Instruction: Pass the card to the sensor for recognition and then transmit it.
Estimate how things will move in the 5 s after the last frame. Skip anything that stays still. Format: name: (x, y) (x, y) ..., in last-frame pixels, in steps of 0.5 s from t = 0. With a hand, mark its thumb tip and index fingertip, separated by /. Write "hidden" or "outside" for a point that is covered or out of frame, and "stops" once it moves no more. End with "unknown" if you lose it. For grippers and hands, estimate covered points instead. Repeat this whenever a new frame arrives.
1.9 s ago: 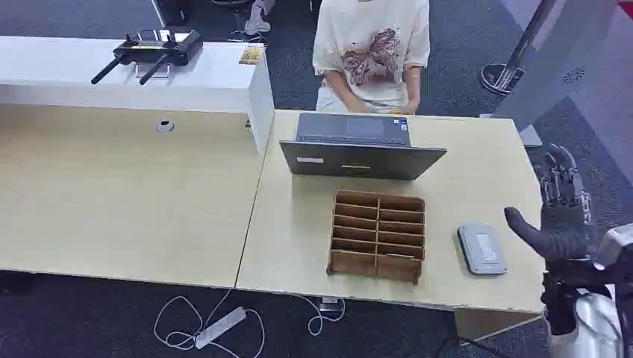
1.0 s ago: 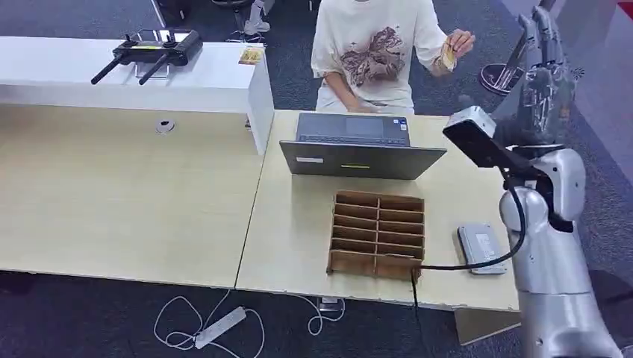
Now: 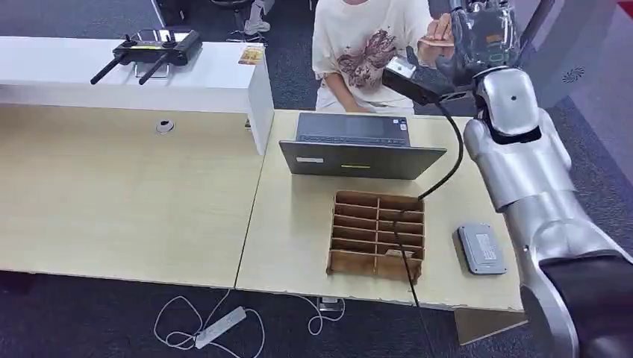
yellow printed card: (437, 43) (429, 76) (433, 75) (437, 74) (440, 73) (446, 62) (472, 77) (529, 146) (519, 175) (509, 203) (502, 223)
robot hand: (420, 61)/(455, 0) (408, 95)/(432, 35) (418, 91)/(436, 46) (429, 86)/(441, 58) (438, 83)/(444, 67) (450, 65)/(458, 55) (483, 78)/(495, 68) (542, 149)/(553, 143) (531, 176)/(542, 170) (519, 203)/(532, 197) (511, 222)/(523, 215)
human hand on the right: (430, 37)/(439, 37) (425, 70)/(433, 74) (428, 73)/(435, 79) (431, 77)/(437, 83) (433, 79)/(438, 87) (433, 90)/(442, 99) (456, 136)/(466, 138) (454, 137)/(462, 140) stops

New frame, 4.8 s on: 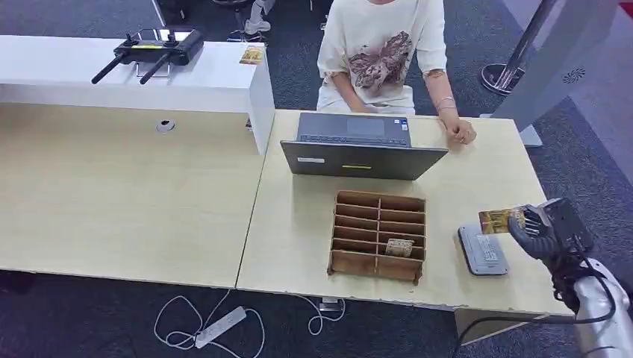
yellow printed card: (503, 221) (500, 226) (496, 232) (496, 239) (500, 246) (502, 251) (501, 253) (509, 238) (530, 201) (545, 156) (539, 111)
robot hand: (512, 220)/(525, 213) (509, 225)/(521, 218) (505, 231)/(516, 223) (505, 238)/(516, 230) (509, 244)/(521, 236) (511, 249)/(521, 242) (511, 251)/(521, 244) (519, 237)/(530, 231) (540, 203)/(550, 195) (555, 159)/(565, 149) (543, 115)/(557, 101)

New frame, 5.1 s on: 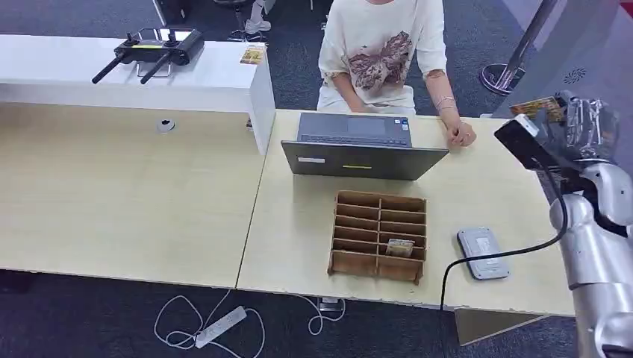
yellow printed card: (536, 110) (473, 61) (450, 61) (457, 70) (459, 73) (458, 74) (445, 67) (455, 111) (464, 120) stops
robot hand: (541, 114)/(555, 100) (477, 65)/(483, 50) (456, 64)/(460, 47) (461, 76)/(465, 59) (462, 79)/(466, 63) (461, 82)/(467, 62) (455, 53)/(501, 22) (522, 75)/(562, 65) (513, 191)/(575, 154) (482, 224)/(559, 180) (459, 243)/(542, 194)
human hand on the right: (452, 139)/(459, 142) (450, 139)/(457, 143) (449, 139)/(456, 143) (447, 138)/(454, 141) (450, 94)/(454, 109) (451, 77)/(457, 93) (434, 64)/(444, 77) (452, 111)/(457, 121) (458, 121)/(467, 125) stops

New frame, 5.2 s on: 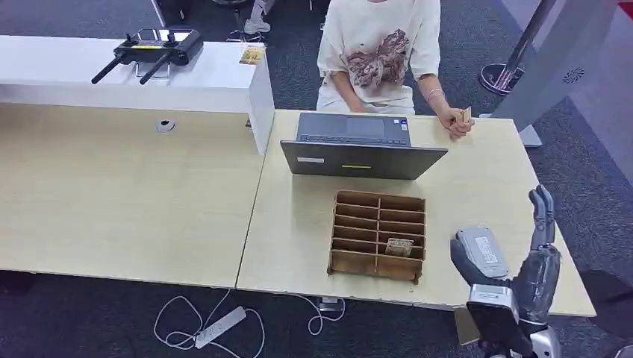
robot hand: (456, 242)/(533, 193) (456, 244)/(529, 195) (445, 251)/(505, 200) (428, 262)/(474, 205) (410, 272)/(442, 211) (413, 270)/(443, 208) (416, 268)/(443, 208) (416, 265)/(443, 212) (417, 263)/(439, 218) (416, 262)/(435, 222) (408, 258)/(426, 219)

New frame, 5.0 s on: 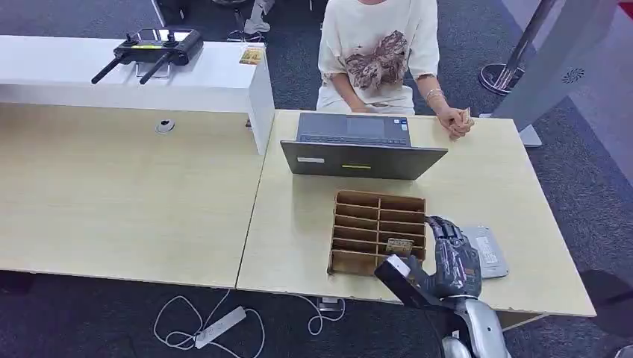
robot hand: (408, 258)/(426, 219) (403, 260)/(426, 211) (396, 261)/(414, 214) (391, 260)/(405, 218) (391, 262)/(401, 221) (395, 261)/(405, 222) (397, 257)/(400, 230) (398, 254)/(400, 235) (399, 250)/(402, 238) stops
human hand on the left: (376, 110)/(373, 117) (376, 110)/(373, 117) (376, 110)/(373, 117) (376, 110)/(373, 117) (376, 110)/(373, 117) (376, 110)/(373, 117) (378, 111)/(375, 118) (378, 112)/(376, 118) (378, 112)/(376, 118) (378, 112)/(376, 118) (383, 110)/(387, 114)

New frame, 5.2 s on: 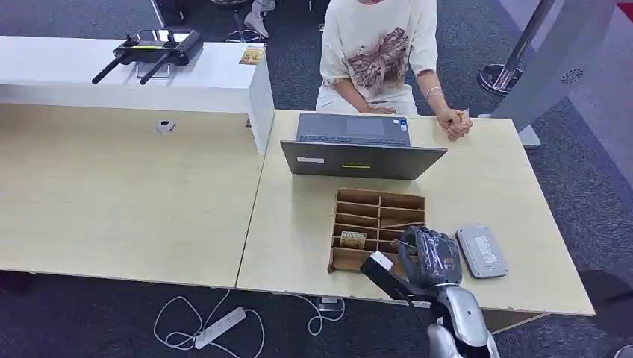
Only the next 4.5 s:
yellow printed card: (405, 245) (406, 243) (408, 241) (406, 241) (400, 242) (398, 240) (394, 238) (392, 235) stops
human hand on the left: (386, 109)/(394, 112) (385, 109)/(393, 112) (385, 109)/(392, 113) (383, 110)/(390, 113) (380, 110)/(384, 114) (369, 111)/(366, 118) (365, 113)/(361, 120) stops

